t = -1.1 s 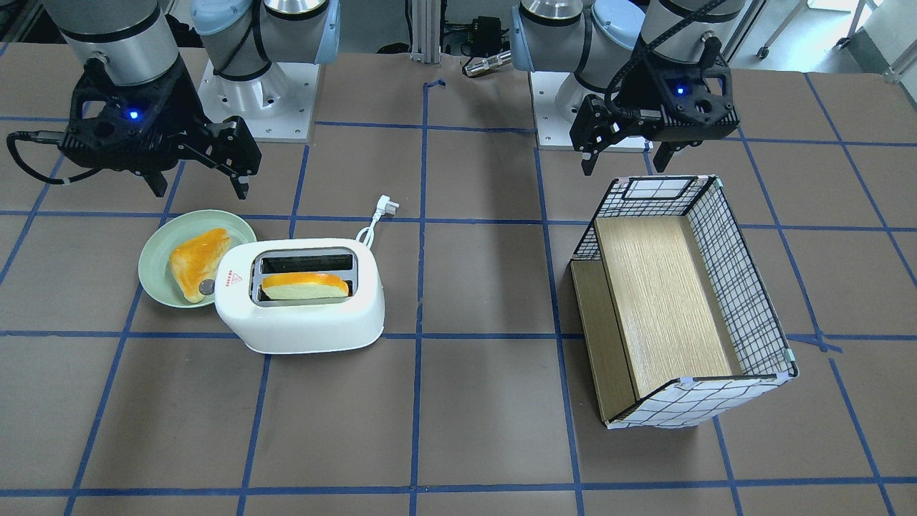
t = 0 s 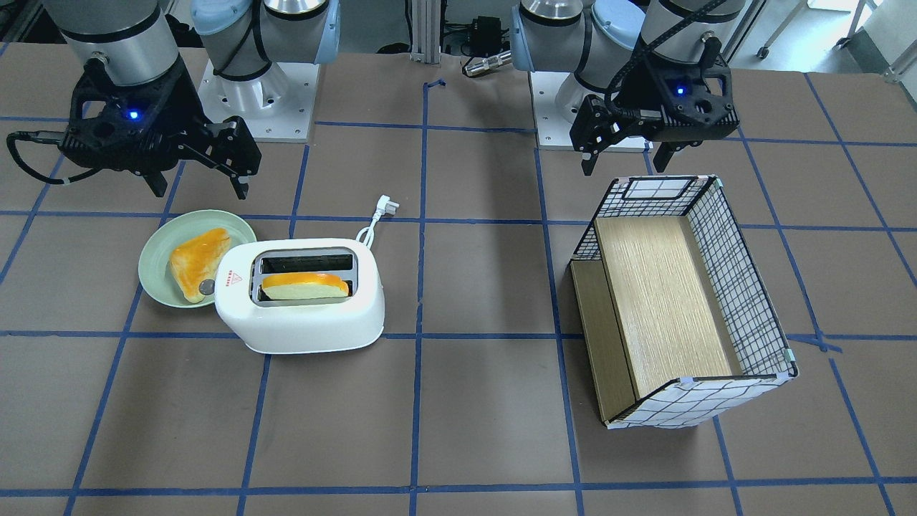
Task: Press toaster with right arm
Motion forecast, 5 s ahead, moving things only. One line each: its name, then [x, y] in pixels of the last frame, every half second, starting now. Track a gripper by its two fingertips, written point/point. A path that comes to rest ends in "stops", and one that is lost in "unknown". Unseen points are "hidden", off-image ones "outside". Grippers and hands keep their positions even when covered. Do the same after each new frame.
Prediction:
robot's right gripper: [242, 194]/[167, 192] [242, 194]/[167, 192] [231, 197]/[154, 197] [133, 213]/[58, 218] [137, 251]/[130, 252] [187, 271]/[187, 271] [187, 283]/[187, 283] [195, 285]/[195, 285] [205, 283]/[205, 283] [215, 280]/[215, 280] [217, 283]/[216, 283]

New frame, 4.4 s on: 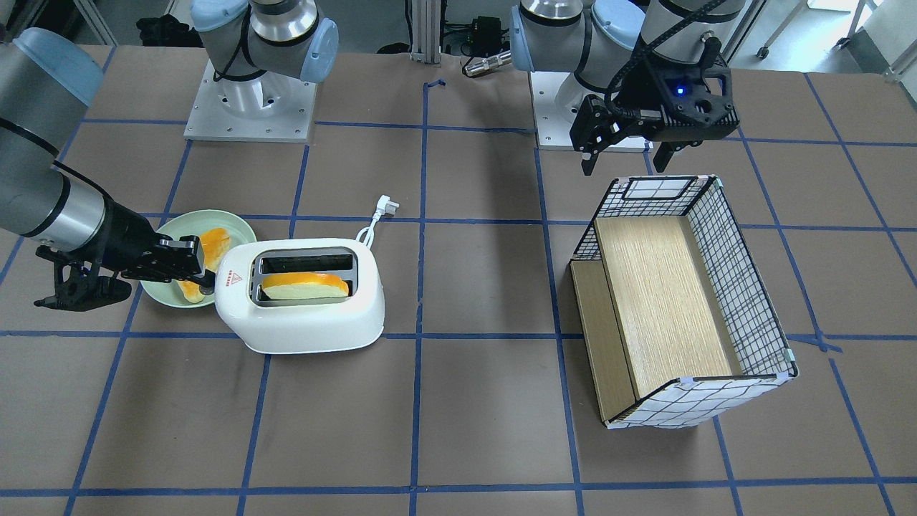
robot's right gripper: [213, 281]/[213, 281] [217, 281]/[217, 282] [216, 290]/[216, 290] [218, 295]/[217, 295] [208, 296]/[208, 296] [169, 273]/[168, 273] [138, 226]/[109, 227] [162, 195]/[90, 190] [220, 208]/[146, 196] [254, 208]/[180, 201] [255, 210]/[181, 207]

